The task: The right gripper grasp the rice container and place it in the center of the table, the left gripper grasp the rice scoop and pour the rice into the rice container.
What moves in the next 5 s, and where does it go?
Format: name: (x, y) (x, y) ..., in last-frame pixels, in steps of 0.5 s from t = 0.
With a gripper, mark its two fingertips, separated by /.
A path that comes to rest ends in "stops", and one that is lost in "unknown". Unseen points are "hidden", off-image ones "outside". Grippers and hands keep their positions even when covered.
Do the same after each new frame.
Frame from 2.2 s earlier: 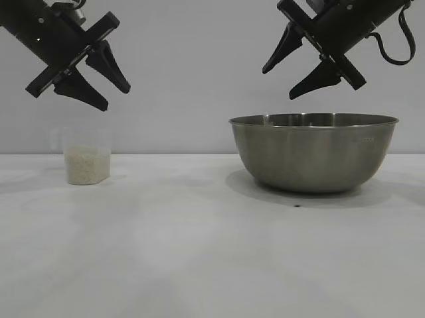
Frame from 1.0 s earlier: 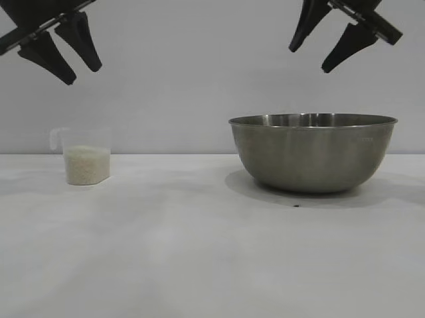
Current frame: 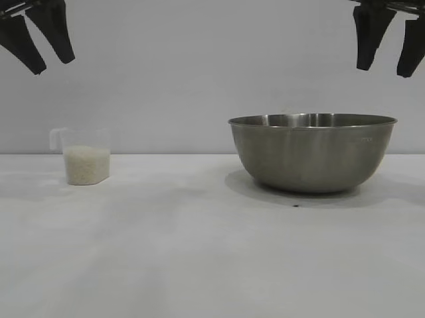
stainless steel bowl: (313, 151) (313, 151) (313, 151) (313, 151) (312, 151) (307, 150) (271, 153) (231, 161) (215, 164) (225, 165) (227, 166)
robot's left gripper: (53, 75)/(72, 69) (53, 75)/(72, 69) (54, 75)/(72, 68) (57, 73)/(76, 66) (58, 73)/(76, 66) (58, 73)/(76, 66) (58, 73)/(77, 66) (61, 72)/(79, 64) (61, 71)/(79, 64) (61, 71)/(79, 64) (64, 70)/(82, 62)
robot's right gripper: (370, 75)/(396, 80) (392, 81)/(418, 87) (377, 117)/(404, 125) (367, 156)/(394, 164) (376, 161)/(376, 161) (370, 160)/(370, 160) (325, 161)/(325, 161) (291, 164)/(291, 164) (285, 166)/(285, 166) (296, 164)/(296, 164) (286, 156)/(298, 161)

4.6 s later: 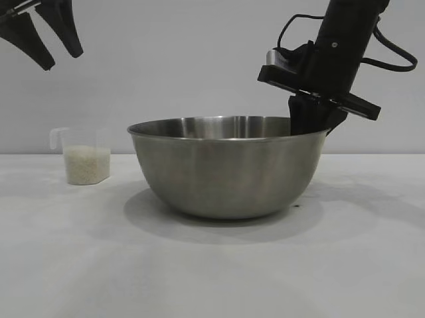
robot's right gripper: (296, 163)/(297, 164) (282, 155)/(302, 162) (290, 131)/(320, 138) (321, 95)/(350, 98) (394, 74)/outside outside outside outside stops

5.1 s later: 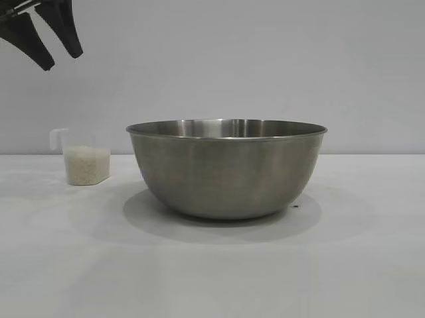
robot's left gripper: (62, 71)/(81, 63) (59, 73)/(77, 66) (45, 57)/(65, 49) outside/(21, 84) outside outside/(7, 119) (4, 136)/(26, 138) (14, 143)/(35, 145) (17, 153)/(38, 155) (25, 154)/(43, 155) (34, 159)/(50, 161)

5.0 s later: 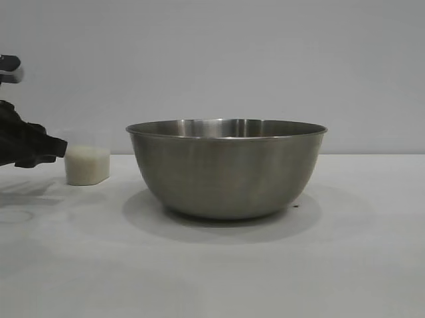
clear plastic rice scoop: (85, 156) (86, 156) (88, 156) (92, 155) (88, 154) (84, 152) (83, 102) (135, 76) (176, 67) (196, 64) (202, 51)
robot's left gripper: (34, 159)/(50, 161) (44, 157)/(60, 159) (51, 166)/(67, 167) (58, 153)/(73, 154) (68, 149)/(68, 149) (68, 148)/(68, 148) (69, 95)/(69, 95) (123, 67)/(123, 67) (173, 50)/(173, 50) (200, 45)/(200, 45) (207, 18)/(207, 18)

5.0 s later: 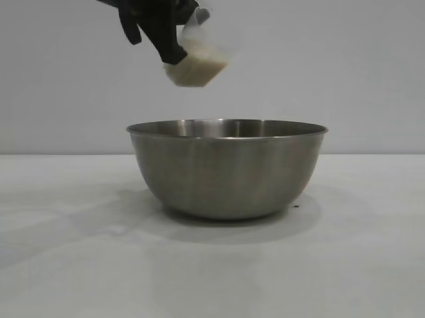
clear plastic rice scoop: (202, 52) (209, 38) (212, 51) (210, 61) (211, 67) (212, 66) (214, 54) (210, 41) (145, 42) (83, 62) (64, 115)
robot's left gripper: (207, 21)/(207, 21) (224, 1)/(224, 1) (232, 16)/(232, 16) (234, 31)/(234, 31) (240, 33)/(240, 33) (245, 32)/(245, 32) (240, 25)/(240, 25) (212, 6)/(212, 6) (139, 7)/(139, 7) (51, 36)/(51, 36) (30, 102)/(30, 102)

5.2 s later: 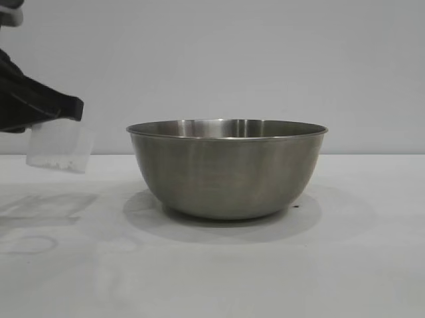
clear plastic rice scoop: (62, 136) (69, 168) (75, 174) (74, 173) (76, 173) (80, 173) (76, 173) (66, 173) stops
robot's left gripper: (30, 123)/(30, 123) (34, 158)/(34, 158) (38, 166)/(38, 166) (37, 173)/(37, 173) (33, 173)/(42, 173) (28, 173)/(46, 173) (15, 176)/(34, 176) outside/(7, 173) (2, 172)/(21, 173) outside/(2, 166) outside

